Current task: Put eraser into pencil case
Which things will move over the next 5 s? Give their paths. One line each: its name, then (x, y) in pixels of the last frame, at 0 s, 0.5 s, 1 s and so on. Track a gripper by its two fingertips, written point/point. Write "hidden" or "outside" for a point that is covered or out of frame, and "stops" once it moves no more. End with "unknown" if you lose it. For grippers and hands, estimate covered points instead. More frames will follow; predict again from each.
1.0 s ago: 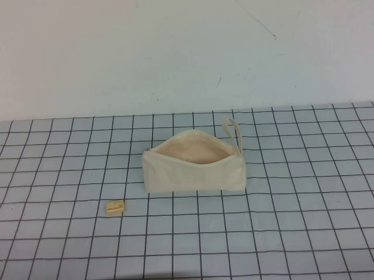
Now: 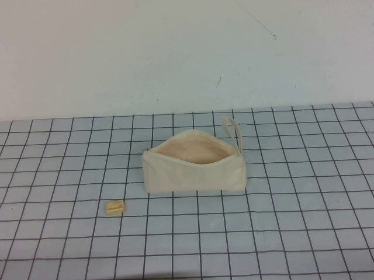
small yellow eraser: (115, 208) (115, 208) (115, 208) (115, 208) (115, 208) (115, 208) (114, 208) (112, 197) (126, 114) hidden hidden
robot's left gripper: outside outside outside (26, 163)/(26, 163) (83, 194)/(105, 196) (96, 195)/(125, 196) (102, 201)/(128, 203) (101, 207)/(117, 209) (139, 103)/(155, 104) (160, 114)/(178, 119) outside

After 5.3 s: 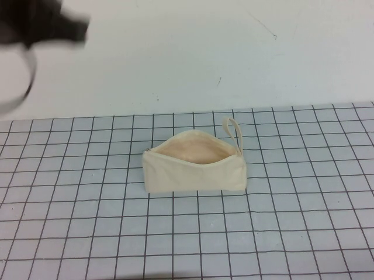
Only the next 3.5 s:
robot's left gripper: (41, 9)/(41, 9) (36, 185)/(36, 186) outside outside outside outside stops

